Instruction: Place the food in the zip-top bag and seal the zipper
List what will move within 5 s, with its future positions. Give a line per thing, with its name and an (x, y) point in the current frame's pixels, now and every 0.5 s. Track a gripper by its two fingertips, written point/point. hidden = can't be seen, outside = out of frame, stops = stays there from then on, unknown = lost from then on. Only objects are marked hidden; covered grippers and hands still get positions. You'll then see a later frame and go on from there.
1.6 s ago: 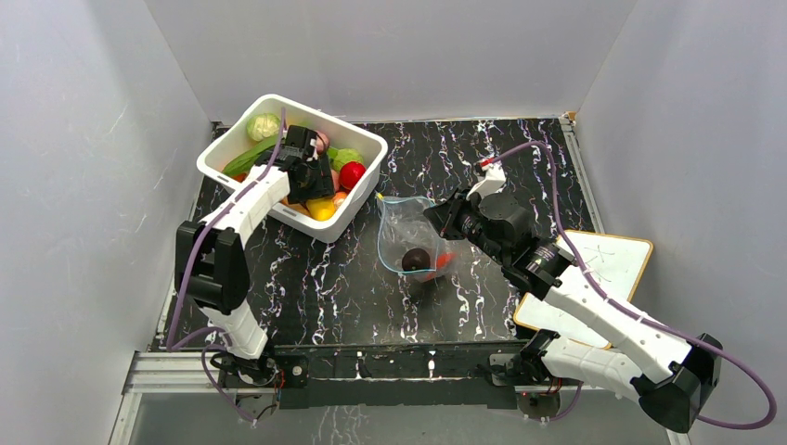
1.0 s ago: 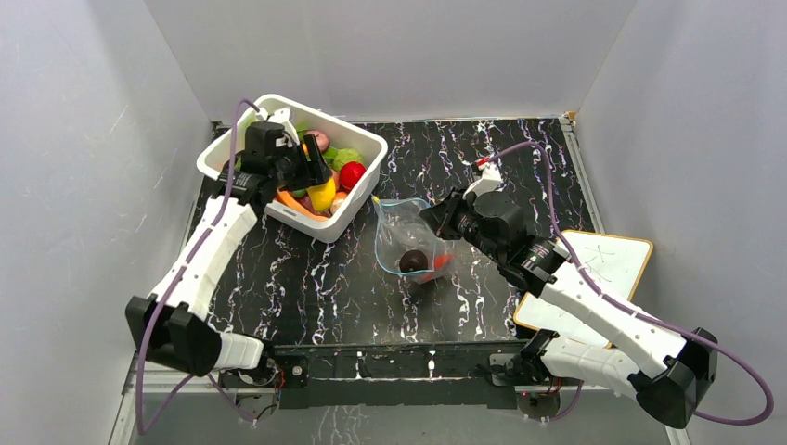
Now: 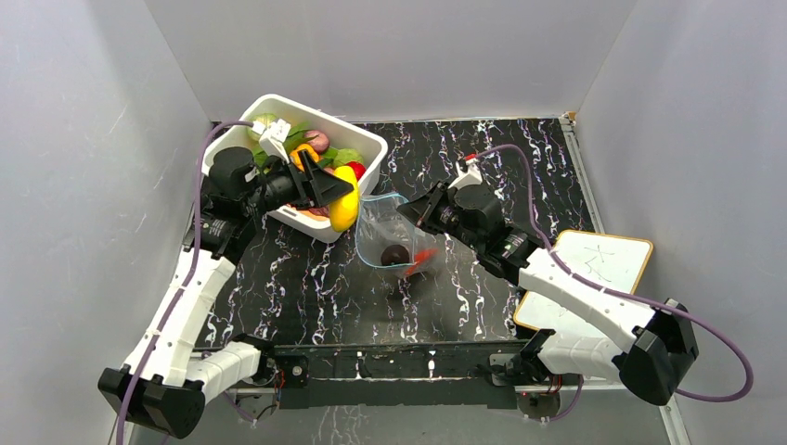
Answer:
yellow mango: (344, 199) (354, 205) (363, 210) (372, 218) (379, 226) (376, 229) (380, 233) (382, 230) (388, 230) (401, 233) (414, 234)
dark purple plum: (395, 257) (392, 254) (390, 251) (395, 250) (393, 244) (391, 248) (390, 246) (389, 250) (391, 252) (404, 248) (417, 251)
red-orange carrot: (419, 262) (422, 262) (425, 262) (433, 262) (425, 252) (423, 257) (428, 254) (417, 260) (396, 266) (390, 266) (404, 269)
robot's left gripper: (339, 186)/(351, 186) (354, 191)/(362, 189) (361, 201)/(371, 198) (370, 212)/(381, 208) (378, 217)/(390, 215) (370, 214)/(391, 210) (336, 219)/(359, 216) (357, 231)/(357, 231) (375, 214)/(375, 214) (368, 215)/(375, 214) (327, 190)/(361, 188)
robot's right gripper: (399, 208)/(399, 208) (395, 207)/(395, 207) (393, 201)/(393, 201) (393, 199)/(393, 199) (394, 197)/(394, 197) (392, 200)/(392, 200) (395, 201)/(395, 201) (395, 201)/(395, 201) (408, 211)/(408, 211) (413, 207)/(413, 207) (419, 205)/(419, 205)

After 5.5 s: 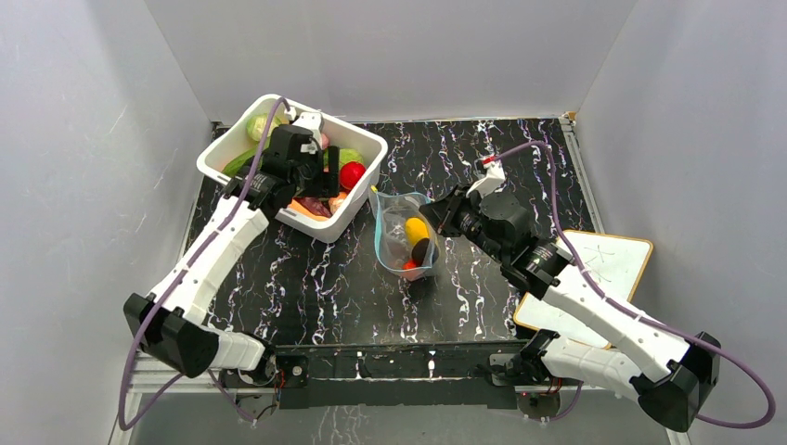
clear zip-top bag with blue zipper: (406, 236) (405, 237) (405, 237) (405, 238) (405, 240) (408, 230) (413, 218) (409, 220) (395, 214) (393, 214) (388, 217)
long green chili pepper: hidden (314, 176) (314, 176) (314, 176) (314, 176) (318, 160) (326, 161) (338, 177) (338, 199) (341, 205) (352, 205)
dark purple plum: (422, 251) (418, 254) (420, 254) (418, 256) (418, 258) (420, 248) (432, 243) (429, 239) (415, 233) stops
red-orange carrot: (412, 270) (408, 274) (409, 274) (407, 275) (408, 276) (409, 266) (410, 253) (413, 255) (397, 248) stops
robot's left gripper: (308, 180)/(336, 182) (302, 183)/(320, 184) (295, 177)/(312, 179) (301, 183)/(316, 185) (307, 187)/(315, 188) (311, 172)/(319, 173) (322, 177)/(329, 177) (333, 197)/(339, 195) (331, 225)/(336, 223) (336, 227)/(341, 224) (350, 224)/(356, 222)
robot's right gripper: (421, 207)/(421, 207) (423, 208)/(423, 208) (423, 208)/(423, 208) (423, 209)/(423, 209) (423, 209)/(423, 209) (427, 197)/(427, 197) (435, 189)/(435, 189) (411, 186)/(411, 186) (402, 179)/(402, 179) (399, 181)/(399, 181) (388, 187)/(388, 187)

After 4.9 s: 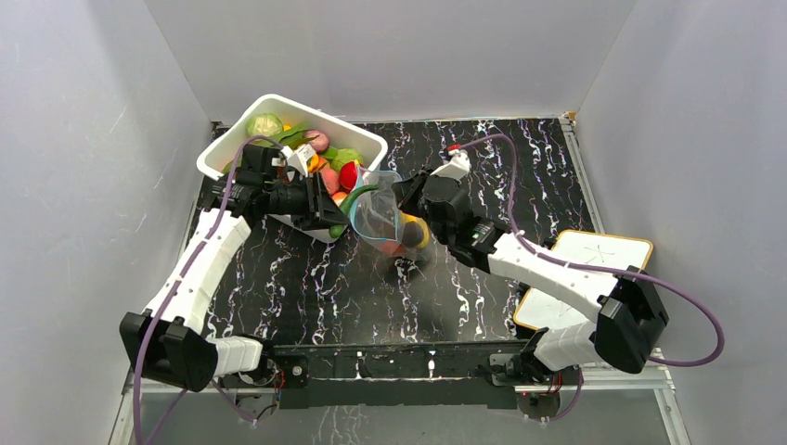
clear zip-top bag with blue zipper: (389, 216) (384, 219) (382, 219) (380, 221) (391, 216) (416, 220) (414, 236) stops
yellow mango: (416, 230) (412, 231) (414, 232) (403, 223) (409, 222) (449, 244) (440, 257) stops
long green chili pepper: (350, 205) (361, 203) (387, 233) (386, 228) (396, 226) (424, 238) (417, 250) stops
dark purple plum: (411, 235) (408, 236) (409, 237) (405, 241) (409, 248) (439, 254) (429, 268) stops
red-orange carrot: (392, 248) (389, 252) (390, 252) (384, 253) (386, 248) (408, 246) (402, 257) (402, 257) (402, 260) stops
robot's left gripper: (343, 224)/(349, 222) (353, 220)/(359, 218) (342, 213)/(363, 207) (342, 220)/(358, 215) (371, 202)/(371, 202) (391, 211)/(392, 211) (363, 197)/(386, 195) (330, 178)/(361, 179) (330, 166)/(353, 164) (341, 166)/(363, 164) (343, 170)/(363, 168)
robot's right gripper: (394, 185)/(394, 185) (385, 189)/(385, 189) (389, 190)/(389, 190) (393, 189)/(393, 189) (408, 195)/(408, 195) (423, 210)/(423, 210) stops

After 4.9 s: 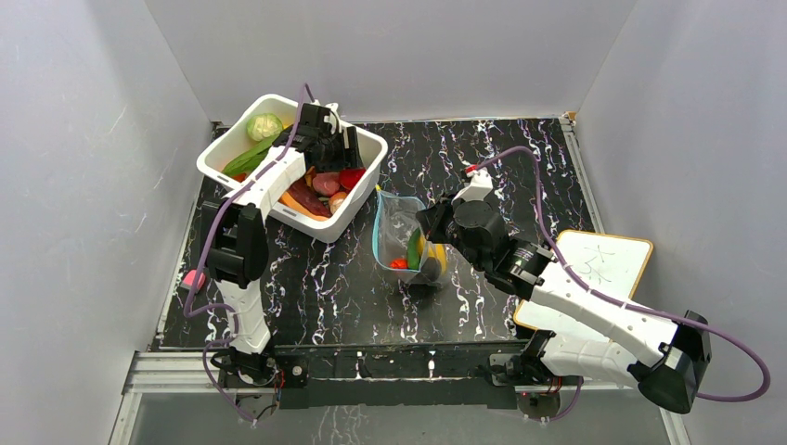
clear zip-top bag with blue zipper: (409, 240) (409, 240) (409, 240) (409, 240) (410, 234) (413, 216) (425, 220) (417, 220) (412, 220) stops
yellow mango: (434, 256) (434, 256) (434, 256) (434, 256) (433, 249) (429, 225) (448, 229) (432, 228) (420, 228) (417, 233) (425, 234)
long green chili pepper: (413, 250) (413, 250) (413, 250) (413, 250) (414, 244) (415, 226) (431, 231) (418, 228) (408, 230) (406, 236) (412, 236)
red apple: (352, 177) (352, 177) (348, 177) (337, 174) (338, 188) (363, 235) (413, 285) (439, 313) (451, 339) (453, 345) (454, 345)
dark purple plum: (429, 269) (429, 269) (429, 269) (429, 269) (429, 264) (428, 249) (447, 251) (431, 252) (422, 253) (419, 258) (425, 259)
red-orange carrot: (400, 264) (400, 264) (400, 264) (400, 264) (400, 260) (403, 244) (419, 248) (407, 246) (401, 248) stops
robot's left gripper: (343, 168)/(363, 166) (344, 170)/(361, 168) (339, 170)/(356, 168) (326, 167)/(343, 166) (319, 168)/(338, 166) (330, 175)/(347, 174) (346, 183)/(350, 183) (359, 214)/(379, 215) (376, 238)/(398, 242) (378, 228)/(401, 230) (388, 222)/(388, 222)
robot's right gripper: (418, 213)/(418, 213) (418, 213)/(418, 213) (418, 213)/(418, 213) (418, 213)/(418, 213) (418, 210)/(418, 210) (424, 194)/(424, 194) (447, 188)/(447, 188) (448, 190)/(448, 190) (442, 184)/(442, 184) (434, 195)/(434, 195) (434, 205)/(437, 205)

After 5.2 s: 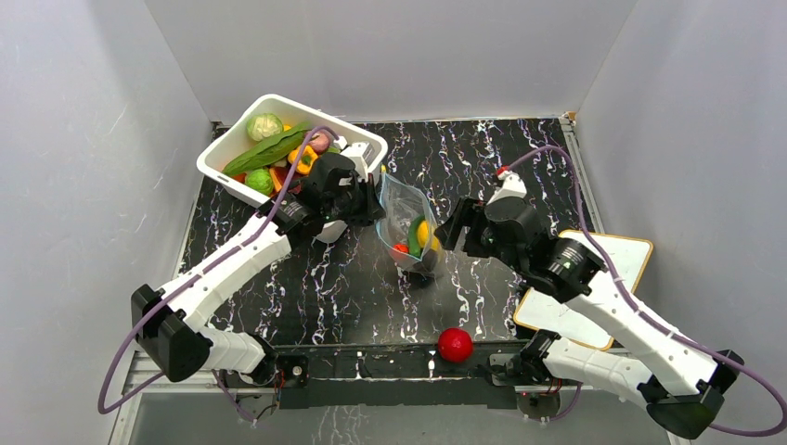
yellow mango: (428, 235) (427, 235) (423, 233) (417, 229) (412, 227) stops
long green chili pepper: (414, 236) (412, 236) (410, 235) (405, 232) (401, 230) stops
red apple: (455, 345) (455, 345) (455, 345) (455, 345) (451, 343) (448, 328) (435, 265) (421, 231) (408, 211) (405, 214) (403, 218)
dark purple plum: (427, 259) (426, 259) (423, 257) (417, 254) (413, 252) (410, 252) (412, 252) (413, 256) stops
robot's right gripper: (438, 232)/(464, 235) (444, 289)/(478, 297) (446, 327)/(480, 334) (441, 337)/(473, 343) (440, 339)/(464, 343) (435, 318)/(458, 322) (425, 250)/(448, 255) (400, 200)/(424, 205) (392, 197)/(427, 199) (409, 197)/(428, 195) (419, 202)/(425, 201)

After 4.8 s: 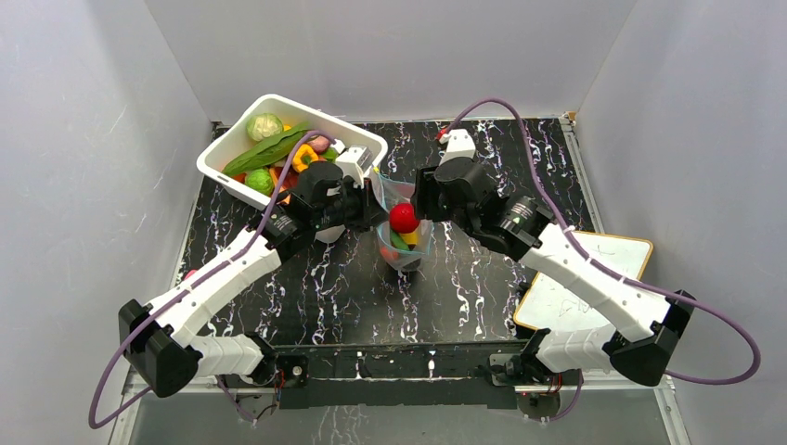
clear zip-top bag with blue zipper: (403, 222) (402, 222) (404, 222) (406, 223) (438, 231) (434, 243) (429, 249) stops
yellow mango: (409, 232) (408, 232) (409, 234) (413, 235) (466, 248) (464, 257) (458, 262) stops
long green chili pepper: (398, 235) (397, 235) (400, 236) (401, 238) (445, 245) hidden hidden (428, 259) stops
red apple: (403, 218) (402, 218) (404, 219) (406, 220) (448, 222) (441, 230) (431, 235) stops
dark purple plum: (411, 259) (410, 259) (411, 261) (413, 261) (462, 260) (461, 268) (456, 272) stops
red-orange carrot: (389, 253) (389, 253) (390, 254) (393, 255) (431, 260) (429, 272) (422, 278) stops
robot's left gripper: (390, 216)/(390, 216) (388, 216)/(388, 216) (392, 218)/(392, 218) (392, 220)/(392, 220) (391, 221)/(398, 222) (361, 200)/(391, 203) (312, 174)/(346, 171) (305, 179)/(334, 177) (295, 162)/(327, 159) (289, 161)/(322, 160) (296, 156)/(316, 156)
robot's right gripper: (414, 199)/(431, 196) (433, 198)/(433, 198) (427, 200)/(437, 199) (429, 204)/(429, 204) (444, 204)/(444, 204) (434, 217)/(434, 217) stops

